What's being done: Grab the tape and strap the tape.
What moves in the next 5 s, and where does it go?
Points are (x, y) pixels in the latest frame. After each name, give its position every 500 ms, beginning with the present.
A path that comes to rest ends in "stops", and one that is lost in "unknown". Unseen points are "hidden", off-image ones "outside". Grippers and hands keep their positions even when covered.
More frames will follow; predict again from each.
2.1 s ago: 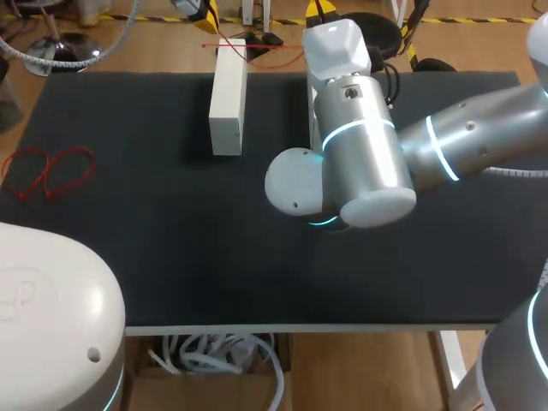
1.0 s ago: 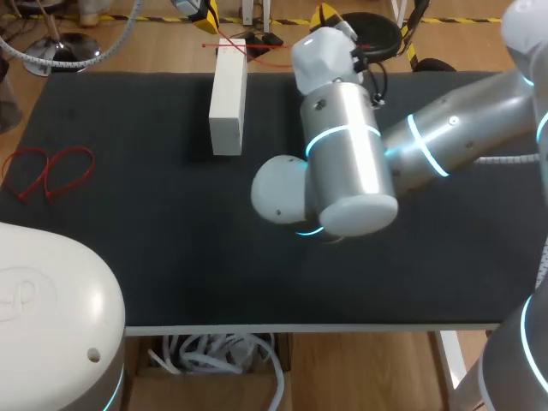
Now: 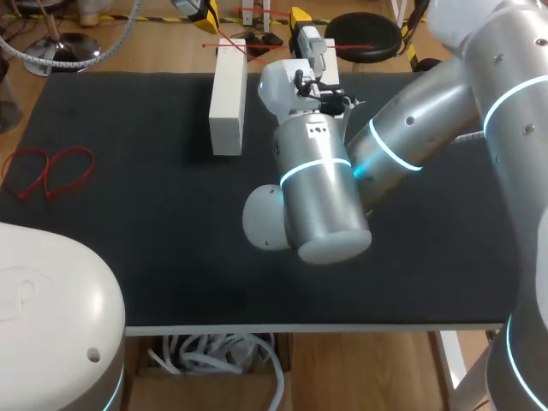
robot's right gripper: (296, 16) (288, 12) (285, 13) (278, 14) (276, 16) (272, 16) (272, 18) (273, 20) (269, 20) (271, 24) (267, 28)

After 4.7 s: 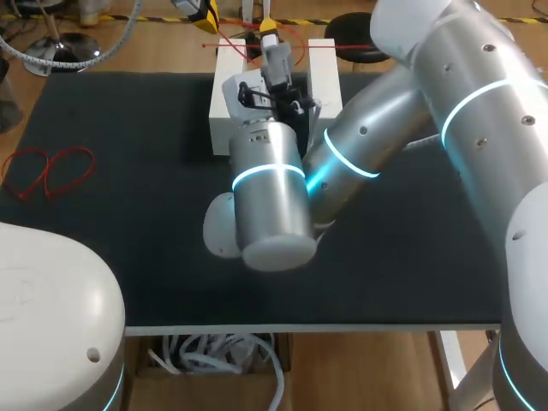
red zip tie: (261, 44) (260, 44) (259, 44) (257, 45) (258, 43) (259, 39) (259, 35) (259, 30) (258, 33) (258, 38) (257, 42)
robot's right gripper: (269, 26) (265, 30) (254, 29) (246, 27) (247, 29) (250, 18) (246, 12) (249, 11) (244, 16) (246, 26) (242, 29)

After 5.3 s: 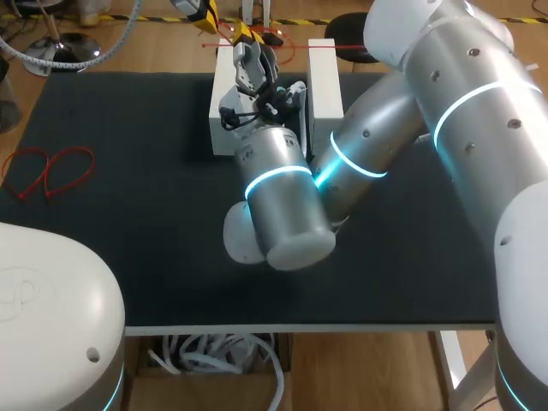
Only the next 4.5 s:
red zip tie: (256, 44) (252, 46) (253, 46) (253, 45) (253, 45) (255, 41) (257, 36) (259, 31) (227, 55) (202, 74)
robot's left gripper: (214, 23) (213, 23) (213, 23) (213, 23) (213, 23) (214, 23) (214, 23) (214, 23) (205, 29) (140, 77)
robot's right gripper: (244, 30) (235, 32) (239, 31) (237, 31) (238, 34) (243, 29) (235, 38) (242, 47) stops

